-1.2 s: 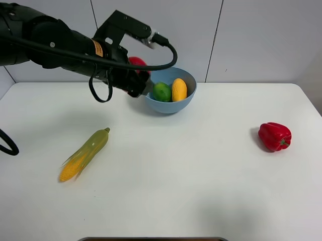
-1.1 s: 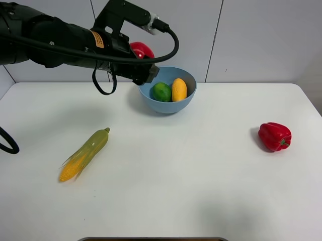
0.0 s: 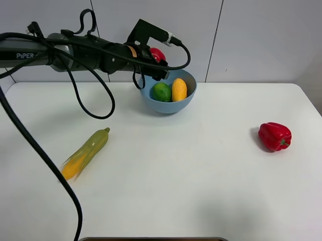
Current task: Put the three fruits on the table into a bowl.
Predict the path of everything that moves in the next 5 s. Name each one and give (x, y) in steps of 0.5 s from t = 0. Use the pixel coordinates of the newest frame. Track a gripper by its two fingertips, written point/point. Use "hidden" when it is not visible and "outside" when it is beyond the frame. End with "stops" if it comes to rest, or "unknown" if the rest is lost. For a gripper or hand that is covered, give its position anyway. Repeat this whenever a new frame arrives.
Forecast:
red-yellow pomegranate: (155, 59) (157, 68) (159, 77) (159, 83) (158, 88) (161, 94) (166, 97) stops
black robot gripper: (167, 74)/(157, 60) (168, 82)/(159, 68) (169, 90)/(161, 77) (170, 95)/(162, 82) (169, 98)/(166, 84) (162, 91)/(168, 80) (144, 74)/(153, 69) (94, 65)/(102, 67) (56, 56)/(62, 59) outside outside

